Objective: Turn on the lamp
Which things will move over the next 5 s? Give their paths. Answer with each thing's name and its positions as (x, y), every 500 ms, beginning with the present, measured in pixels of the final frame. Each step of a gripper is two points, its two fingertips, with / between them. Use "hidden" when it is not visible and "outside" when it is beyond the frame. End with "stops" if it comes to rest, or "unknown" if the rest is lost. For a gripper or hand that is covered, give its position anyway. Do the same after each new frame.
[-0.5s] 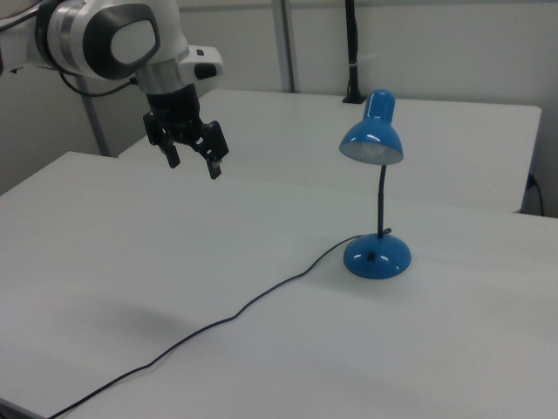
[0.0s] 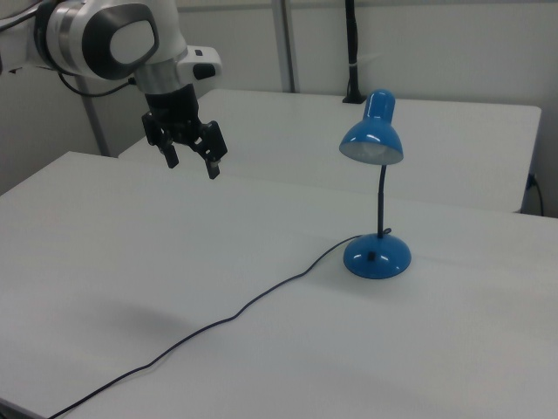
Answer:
gripper: (215, 176)/(178, 167) (215, 177)/(178, 167) (218, 177)/(176, 172) (266, 211)/(231, 209) (324, 241)/(324, 241) (363, 249)/(363, 249) (381, 244)/(381, 244) (378, 254)/(378, 254) (379, 251)/(379, 251) (379, 241)/(379, 241) (351, 246)/(334, 241)

